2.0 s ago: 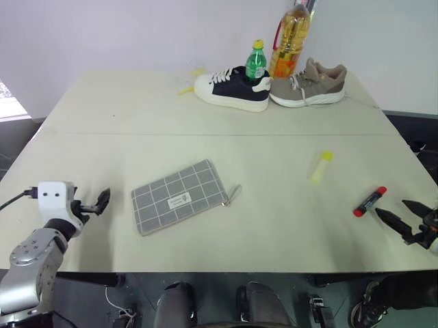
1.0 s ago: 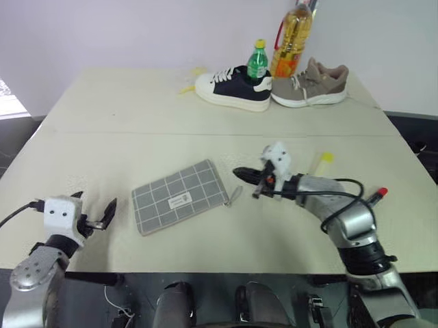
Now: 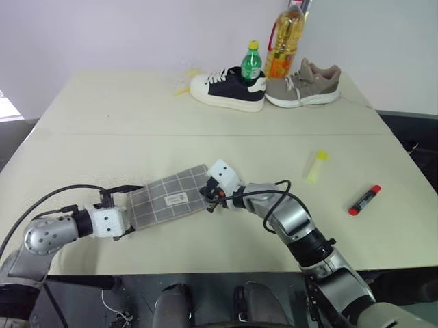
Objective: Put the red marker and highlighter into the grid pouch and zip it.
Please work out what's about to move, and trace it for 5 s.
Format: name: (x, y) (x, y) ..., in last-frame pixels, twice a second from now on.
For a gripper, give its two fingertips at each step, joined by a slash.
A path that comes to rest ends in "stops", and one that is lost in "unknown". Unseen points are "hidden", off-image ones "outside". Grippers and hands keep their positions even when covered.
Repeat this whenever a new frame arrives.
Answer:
gray grid pouch: (172, 196) (184, 187) (196, 178) (202, 173) (204, 170) (212, 167) (225, 159) (235, 156) (225, 154) (225, 154) (221, 150)
yellow highlighter: (320, 167) (320, 167) (320, 167) (320, 167) (320, 167) (320, 167) (320, 167) (320, 167) (320, 167) (320, 167) (304, 140)
left gripper: (144, 187)/(144, 224) (159, 184)/(160, 208) (173, 181)/(176, 192) (180, 181)/(183, 186) (183, 182)/(187, 188) (197, 182)/(201, 187) (213, 180)/(216, 184) (218, 172)/(220, 177) (209, 168)/(211, 173) (208, 167)/(211, 172) (203, 164)/(206, 169)
right gripper: (198, 191)/(201, 189) (214, 180)/(220, 173) (229, 170)/(239, 157) (235, 163)/(244, 152) (234, 164)/(240, 158) (233, 170)/(235, 167) (226, 179)/(228, 176) (225, 184)/(228, 180) (284, 159)/(304, 148) (303, 166)/(310, 160) (300, 147)/(305, 142)

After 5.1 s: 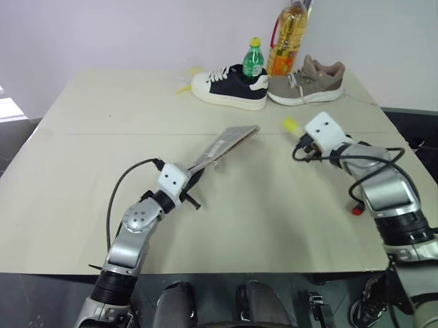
gray grid pouch: (220, 149) (217, 146) (217, 146) (217, 147) (219, 151) (223, 160) (228, 168) (232, 171) (236, 169) (237, 169) (234, 166)
yellow highlighter: (300, 133) (262, 141) (261, 142) (259, 142) (257, 147) (255, 156) (243, 169) (244, 172) hidden hidden hidden
red and black marker: (370, 202) (370, 202) (370, 202) (370, 202) (370, 202) (370, 202) hidden (370, 202) (367, 199) (357, 188) (281, 152)
left gripper: (201, 163)/(205, 169) (199, 162)/(203, 167) (199, 162)/(203, 168) (198, 163)/(203, 168) (200, 166)/(204, 171) (203, 172)/(207, 177) (209, 181)/(211, 187) (211, 180)/(214, 186) (216, 180)/(218, 186) (217, 180)/(219, 186) (212, 174)/(215, 180)
right gripper: (298, 142)/(305, 136) (265, 152)/(272, 140) (264, 153)/(271, 141) (263, 153)/(269, 142) (261, 157)/(267, 145) (261, 165)/(264, 152) (247, 170)/(247, 152) (280, 163)/(293, 132) (345, 185)/(358, 176) (348, 186)/(348, 177) (281, 157)/(283, 150)

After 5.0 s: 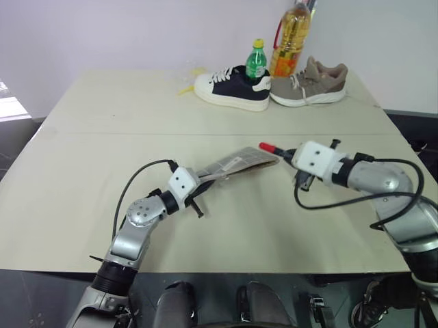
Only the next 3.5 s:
gray grid pouch: (234, 166) (234, 165) (236, 167) (237, 165) (236, 159) (231, 139) (231, 149) (231, 159)
red and black marker: (281, 152) (276, 166) (264, 166) (255, 162) (255, 156) hidden hidden hidden
left gripper: (212, 174)/(215, 180) (212, 174)/(215, 180) (215, 175)/(218, 180) (219, 170)/(222, 175) (220, 163)/(224, 166) (216, 150)/(220, 152) (213, 159)/(217, 162) (210, 167)/(214, 171)
right gripper: (281, 157)/(283, 150) (280, 169)/(281, 162) (266, 168)/(266, 162) (255, 156)/(259, 141) (248, 145)/(256, 124) (219, 162)/(231, 152) (262, 144)/(267, 139) (305, 126)/(307, 123)

